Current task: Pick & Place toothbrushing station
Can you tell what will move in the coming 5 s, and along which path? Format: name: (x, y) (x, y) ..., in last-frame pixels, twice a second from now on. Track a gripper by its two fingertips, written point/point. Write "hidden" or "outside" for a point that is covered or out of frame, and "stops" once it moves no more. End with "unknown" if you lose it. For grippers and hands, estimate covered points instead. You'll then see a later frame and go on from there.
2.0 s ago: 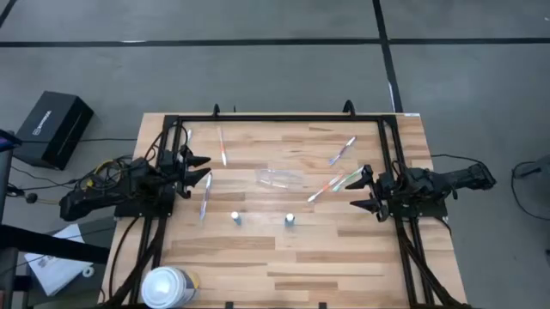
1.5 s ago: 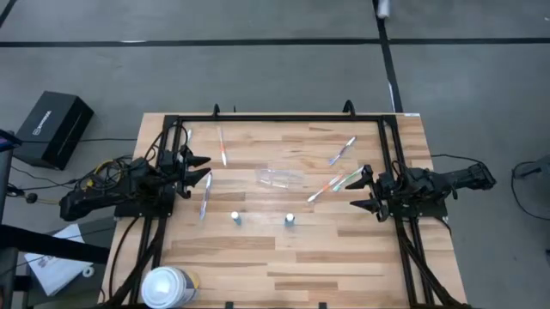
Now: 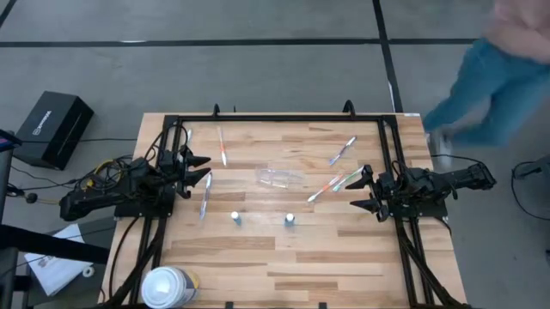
robot's left gripper: (211, 160)/(211, 169) (211, 160)/(211, 169) (211, 160)/(211, 169) (211, 160)/(211, 169) (211, 160)/(211, 169) (211, 159)/(210, 168) (212, 154)/(212, 162) (212, 149)/(212, 154) (205, 142)/(203, 146) stops
robot's right gripper: (350, 202)/(345, 188) (350, 202)/(345, 188) (350, 202)/(345, 188) (350, 202)/(345, 188) (350, 202)/(345, 188) (350, 202)/(345, 188) (350, 202)/(345, 188) (355, 195)/(350, 181) (392, 157)/(383, 146) (407, 147)/(395, 138) (407, 141)/(395, 133)

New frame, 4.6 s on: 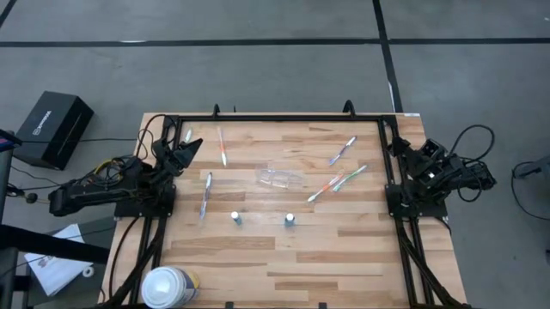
robot's left gripper: (203, 140)/(201, 143) (203, 141)/(200, 144) (242, 152)/(241, 156) (237, 183)/(236, 192) (231, 200)/(230, 211) (235, 207)/(234, 218) (237, 208)/(236, 219) (237, 208)/(237, 219) (238, 210)/(237, 220) (238, 211)/(238, 221) (234, 215)/(234, 222)
robot's right gripper: (406, 147)/(394, 138) (406, 141)/(393, 134) (402, 109)/(403, 96) (390, 91)/(393, 77) (382, 97)/(386, 83) stops

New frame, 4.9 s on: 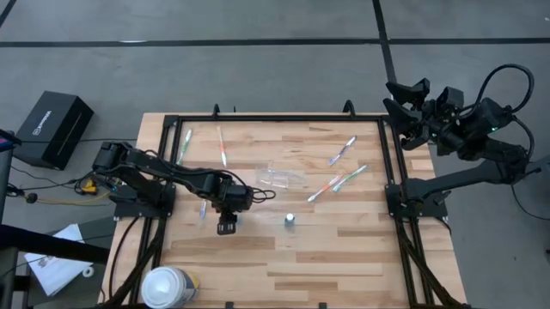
small blue toothpaste tube with white cap: (236, 218) (236, 218) (236, 218) (236, 218) (239, 214) (250, 196) (262, 177) (271, 163) (272, 167) (272, 170) (272, 172)
robot's left gripper: (234, 213)/(234, 222) (236, 215)/(236, 223) (236, 214)/(236, 223) (237, 216)/(237, 222) (242, 206)/(243, 211) (263, 155)/(264, 159) (270, 155)/(270, 159) (271, 156)/(271, 160) (273, 159)/(273, 163) stops

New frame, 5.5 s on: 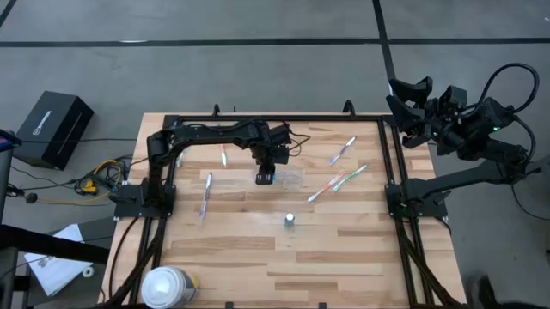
robot's left gripper: (274, 169)/(273, 173) (273, 168)/(273, 172) (275, 164)/(274, 175) (279, 161)/(278, 171) (295, 135)/(295, 146) (256, 139)/(259, 149) (240, 149)/(244, 161) (239, 155)/(243, 167) (223, 157)/(227, 168) (203, 157)/(207, 166) (206, 160)/(210, 169)
robot's right gripper: (386, 97)/(388, 82) (386, 97)/(388, 82) (386, 98)/(388, 83) (386, 98)/(388, 82) (386, 98)/(386, 84) (325, 149)/(324, 133) (300, 227)/(297, 213) (288, 240)/(289, 228) (291, 219)/(293, 207) (290, 220)/(292, 208) (287, 224)/(289, 212)

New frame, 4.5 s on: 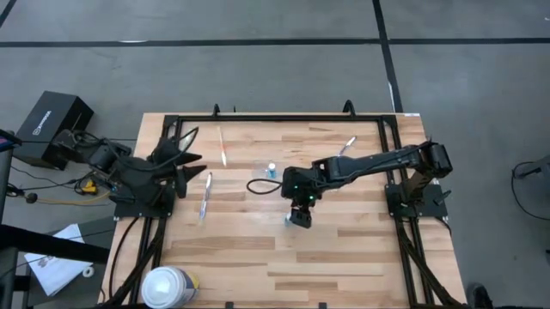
small blue toothpaste tube with white cap: (290, 221) (290, 221) (290, 221) (290, 221) (290, 221) (290, 221) (290, 221) (290, 221) (290, 220) (282, 209) (273, 186)
robot's right gripper: (290, 220)/(292, 208) (287, 224)/(289, 212) (286, 223)/(288, 211) (288, 220)/(290, 208) (285, 222)/(287, 210) (285, 222)/(288, 210) (291, 223)/(292, 211) (289, 223)/(291, 211) (289, 217)/(290, 213) (281, 210)/(281, 206) (273, 177)/(275, 173)

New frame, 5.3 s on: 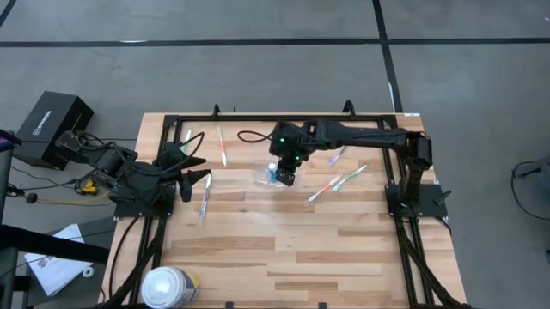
small blue toothpaste tube with white cap: (277, 174) (279, 163) (278, 171) (278, 171) (278, 173) (279, 174) stops
robot's right gripper: (277, 171)/(279, 167) (279, 164)/(280, 160) (279, 168)/(280, 164) (279, 166)/(280, 162) (281, 170)/(282, 166) (279, 172)/(281, 169) (279, 172)/(280, 169) (282, 177)/(284, 174) (282, 177)/(283, 174) stops

